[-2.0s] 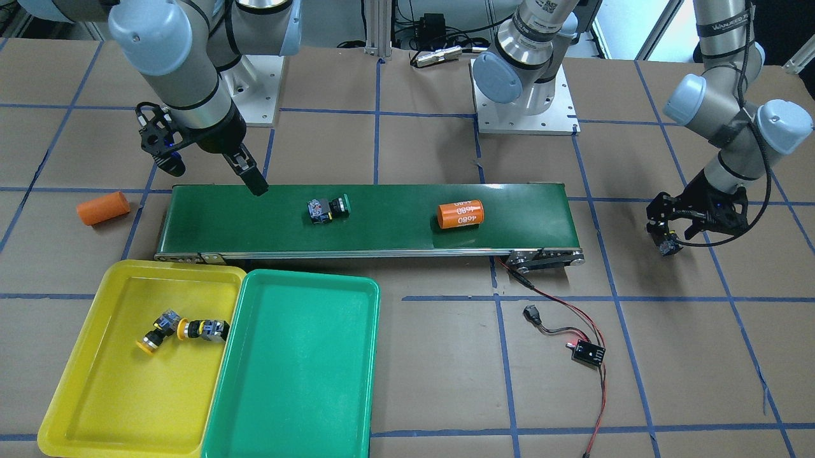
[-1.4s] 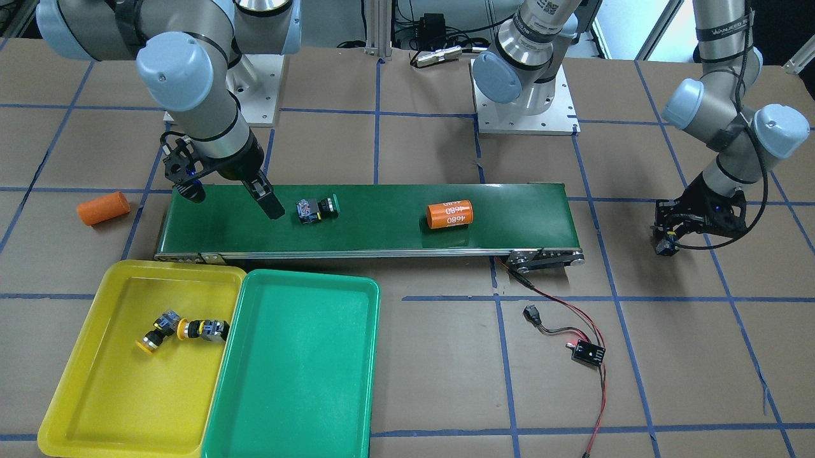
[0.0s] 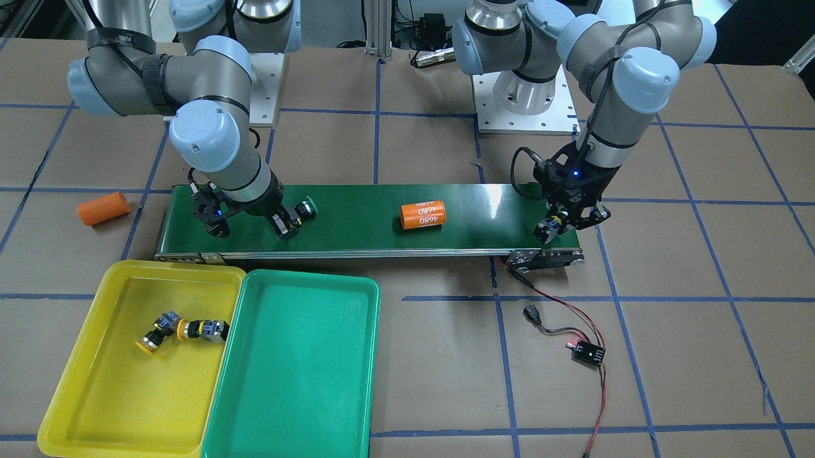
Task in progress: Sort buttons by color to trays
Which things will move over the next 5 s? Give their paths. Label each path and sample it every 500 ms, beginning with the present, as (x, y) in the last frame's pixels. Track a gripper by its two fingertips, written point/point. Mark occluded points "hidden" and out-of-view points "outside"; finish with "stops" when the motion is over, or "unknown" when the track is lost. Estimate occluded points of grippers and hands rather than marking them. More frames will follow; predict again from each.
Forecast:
green-capped push button: (295, 215) (287, 239) (280, 269) (280, 312) (284, 324) (289, 330) stops
green-capped push button: (551, 226) (512, 216) (482, 209) (474, 209) (465, 209) (455, 210) (446, 210) (437, 210) (427, 210) (418, 210) (410, 210)
orange cylinder with white digits: (423, 215) (413, 215) (402, 215) (393, 215) (383, 216) (374, 216) (364, 216) (353, 216) (343, 216) (334, 216) (326, 216)
robot's left gripper: (558, 231)/(547, 220) (504, 216)/(498, 203) (497, 216)/(486, 187) (510, 212)/(494, 173) (539, 186)/(509, 145) (569, 179)/(517, 148) (601, 185)/(538, 171) (618, 167)/(554, 162) stops
robot's right gripper: (293, 233)/(280, 211) (284, 238)/(275, 222) (275, 292)/(264, 275) (276, 331)/(265, 314) (278, 336)/(265, 315) (276, 335)/(259, 307) (275, 279)/(256, 252) (256, 212)/(230, 179) (241, 170)/(208, 130) (258, 180)/(228, 142) (276, 179)/(247, 142)

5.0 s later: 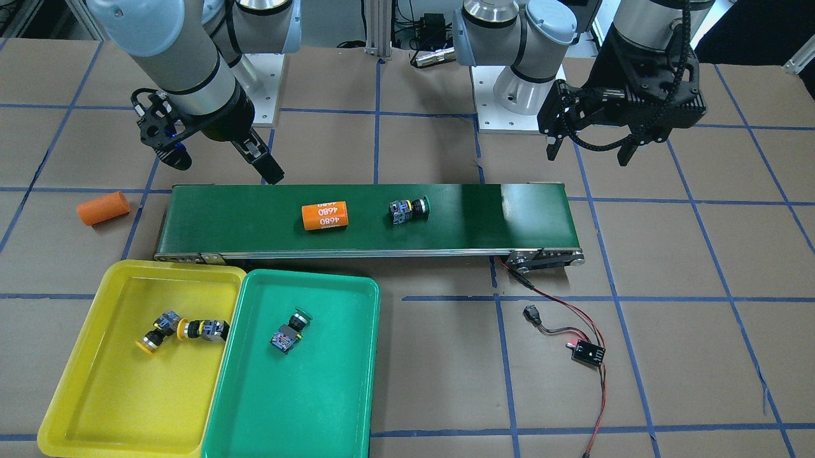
green-capped push button: (409, 210) (400, 210) (391, 210) (381, 210) (372, 210) (363, 214) (353, 217) (341, 260) (326, 324) (317, 365) (317, 365)
orange cylinder with white digits: (325, 216) (315, 216) (305, 216) (295, 216) (286, 216) (276, 216) (266, 216) hidden hidden hidden hidden
robot's right gripper: (277, 179)/(249, 142) (286, 183)/(260, 146) (309, 187)/(284, 150) (339, 205)/(318, 169) (352, 221)/(333, 185) (358, 226)/(340, 191) (348, 223)/(341, 210) (318, 276)/(309, 261) (310, 351)/(299, 334) (321, 342)/(287, 309) (309, 249)/(255, 233)

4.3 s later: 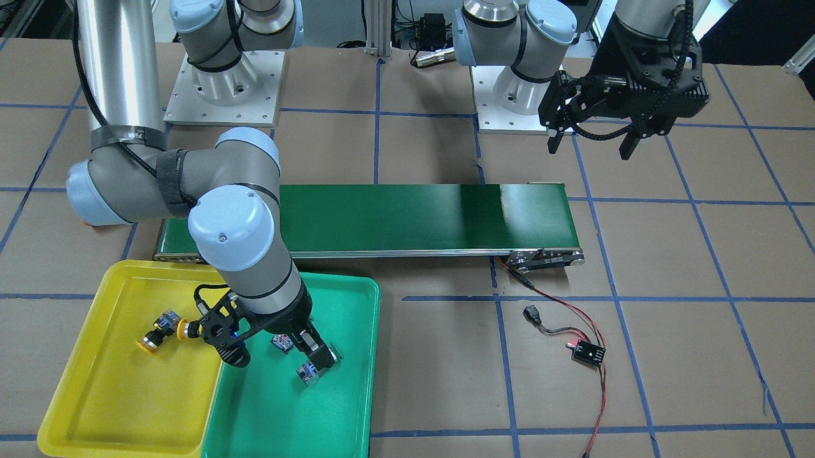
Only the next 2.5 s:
orange cylinder with white digits: hidden hidden hidden (212, 216) (201, 216) (191, 216)
robot's right gripper: (321, 357)/(296, 326) (315, 288)/(268, 264) (291, 180)/(231, 176) (229, 153)/(167, 153) (211, 147)/(148, 144) (213, 147)/(151, 144)

